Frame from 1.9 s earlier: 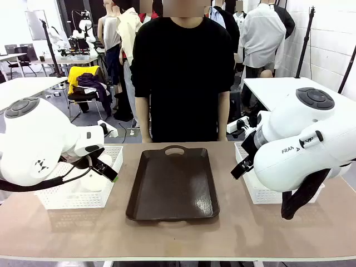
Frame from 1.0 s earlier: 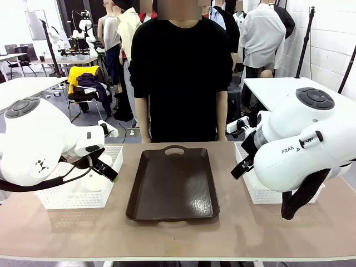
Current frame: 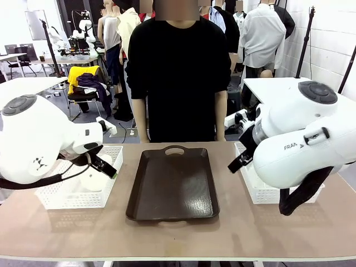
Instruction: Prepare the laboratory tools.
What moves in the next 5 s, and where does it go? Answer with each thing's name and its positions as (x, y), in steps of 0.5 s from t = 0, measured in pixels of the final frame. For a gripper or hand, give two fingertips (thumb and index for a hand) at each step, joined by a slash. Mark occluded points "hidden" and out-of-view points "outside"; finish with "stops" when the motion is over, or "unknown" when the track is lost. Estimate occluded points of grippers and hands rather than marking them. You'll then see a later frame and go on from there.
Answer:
hand on the left: (150, 149)/(146, 158) (150, 149)/(146, 158) (150, 149)/(146, 158) (150, 149)/(146, 158) (152, 149)/(149, 158) (154, 149)/(150, 158) (159, 148)/(155, 157) (161, 147)/(158, 156) (163, 146)/(159, 155) (162, 146)/(159, 155) (157, 146)/(154, 155)
hand on the right: (215, 147)/(219, 156) (215, 147)/(218, 156) (215, 147)/(218, 156) (215, 147)/(219, 156) (217, 147)/(221, 156) (221, 147)/(224, 156) (246, 135)/(253, 136) (249, 128)/(260, 136) (247, 124)/(260, 139) (244, 123)/(257, 138) (239, 122)/(251, 137)
robot's left gripper: (114, 175)/(96, 164) (98, 158)/(82, 152) (77, 155)/(73, 159) (79, 155)/(73, 161) (73, 154)/(79, 170) (61, 134)/(72, 160) (68, 132)/(75, 157) stops
robot's right gripper: (250, 155)/(231, 168) (249, 140)/(229, 145) (266, 138)/(254, 129) (269, 143)/(256, 133) (272, 140)/(268, 118) (280, 136)/(282, 114) (283, 135)/(286, 113) stops

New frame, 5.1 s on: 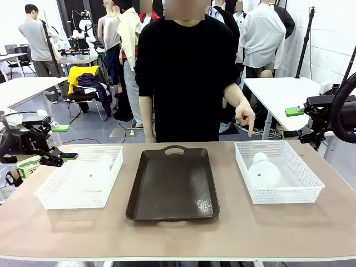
hand on the right: (238, 122)/(250, 137) (236, 120)/(249, 134) (234, 118)/(248, 132) (234, 117)/(247, 131) (235, 117)/(247, 131) (235, 118)/(247, 132) (229, 129)/(237, 137) (222, 140)/(226, 144) (220, 142)/(223, 150) (219, 144)/(222, 152) (219, 144)/(222, 153)
robot's right gripper: (283, 136)/(286, 114) (286, 126)/(279, 109) (290, 119)/(269, 113) (292, 142)/(267, 140) (290, 144)/(266, 142) (284, 147)/(259, 145) (283, 156)/(258, 152) (279, 157)/(255, 152) (273, 161)/(250, 157) (270, 164)/(252, 161) (269, 164)/(256, 161)

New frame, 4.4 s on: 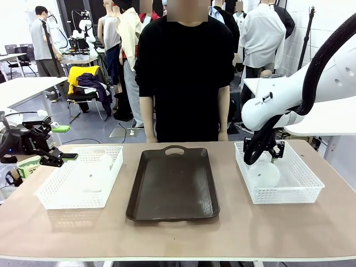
translucent plastic conical flask: (263, 171) (264, 171) (265, 171) (265, 171) (266, 170) (266, 170) (268, 165) (274, 155) (277, 149) stops
hand on the left: (156, 146)/(153, 155) (157, 146)/(153, 155) (157, 146)/(154, 155) (157, 146)/(154, 155) (156, 146)/(152, 155) (154, 146)/(151, 155) (157, 140)/(155, 149) (167, 127)/(166, 135) (167, 119)/(161, 123) (170, 126)/(162, 133) (171, 127)/(163, 137)
hand on the right: (219, 144)/(222, 152) (219, 144)/(222, 153) (219, 145)/(223, 153) (219, 145)/(223, 154) (218, 145)/(222, 154) (218, 145)/(221, 154) (219, 144)/(222, 153) (223, 144)/(226, 153) (229, 142)/(232, 151) (232, 141)/(235, 150) (232, 141)/(235, 150)
robot's right gripper: (271, 164)/(251, 160) (269, 164)/(256, 161) (272, 164)/(258, 162) (272, 164)/(258, 162) (271, 164)/(258, 162) (271, 164)/(258, 162) (275, 156)/(262, 154) (280, 145)/(265, 142) (281, 137)/(265, 134) stops

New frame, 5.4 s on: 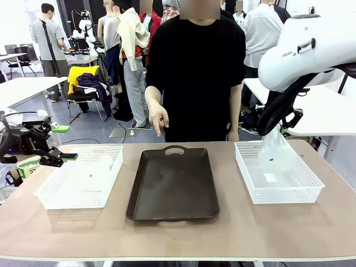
translucent plastic conical flask: (276, 150) (243, 136) (202, 136) (197, 142) (195, 145) stops
hand on the left: (167, 126)/(159, 136) (164, 127)/(156, 137) (152, 118)/(147, 122) (147, 105)/(137, 90) (144, 101)/(132, 78) (142, 101)/(130, 78) (140, 102)/(127, 79) (136, 112)/(133, 105) (133, 122)/(141, 131) (138, 122)/(143, 132) (141, 128)/(139, 135)
hand on the right: (228, 141)/(231, 150) (225, 141)/(229, 150) (230, 141)/(234, 150) (234, 140)/(238, 148) (235, 139)/(239, 147) (234, 139)/(238, 147) (233, 139)/(238, 147) (233, 139)/(237, 147) (233, 139)/(237, 147) (236, 139)/(240, 148) (237, 140)/(241, 148)
robot's right gripper: (278, 135)/(262, 133) (240, 120)/(225, 121) (193, 119)/(181, 123) (182, 129)/(171, 133) stops

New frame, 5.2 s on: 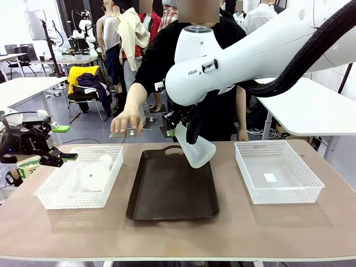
translucent plastic conical flask: (195, 145) (192, 145) (183, 139) (174, 134) (164, 128) (161, 130) (161, 139) (162, 144) (165, 146) (167, 151) (166, 152)
hand on the left: (141, 128)/(140, 136) (137, 118)/(123, 132) (141, 127)/(131, 140) (145, 136)/(139, 147) (150, 145)/(146, 155) stops
hand on the right: (238, 140)/(241, 149) (234, 141)/(238, 150) (227, 142)/(230, 151) (220, 143)/(223, 151) (212, 144)/(216, 152) (210, 144)/(213, 153) (210, 144)/(213, 153) (212, 144)/(215, 153) stops
robot's right gripper: (183, 129)/(172, 134) (180, 127)/(169, 132) (163, 110)/(154, 115) (148, 101)/(142, 107) (153, 108)/(149, 114) (151, 110)/(147, 116) (152, 119)/(148, 125) (156, 124)/(153, 130) (162, 126)/(159, 131) (162, 132)/(159, 137) (162, 133)/(159, 138)

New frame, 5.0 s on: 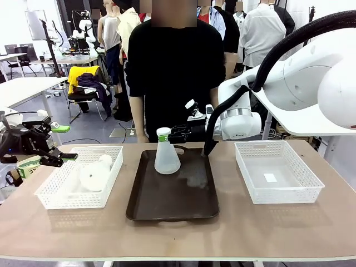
hand on the left: (149, 144)/(145, 154) (149, 144)/(146, 154) (149, 145)/(145, 154) (149, 145)/(145, 155) (149, 145)/(146, 154) (148, 140)/(143, 146) (132, 123)/(126, 128) (114, 127)/(99, 136) (112, 127)/(94, 138) stops
hand on the right: (213, 144)/(216, 153) (212, 144)/(216, 153) (212, 144)/(216, 153) (212, 145)/(215, 153) (214, 145)/(217, 154) (221, 144)/(224, 153) (228, 142)/(232, 151) (229, 141)/(232, 150) (227, 141)/(231, 150) (225, 141)/(229, 150) (221, 142)/(225, 151)
robot's left gripper: (68, 131)/(76, 157) (68, 131)/(76, 157) (68, 131)/(76, 157) (68, 131)/(76, 157) (68, 131)/(76, 157) (68, 131)/(76, 157) (68, 131)/(76, 157) (68, 131)/(76, 157) (68, 131)/(76, 157) (69, 127)/(75, 151) (88, 118)/(79, 133)
robot's right gripper: (162, 133)/(159, 138) (168, 131)/(163, 139) (169, 130)/(163, 139) (169, 131)/(163, 139) (169, 130)/(163, 139) (182, 119)/(176, 128) (201, 113)/(192, 121) (212, 110)/(202, 118) stops

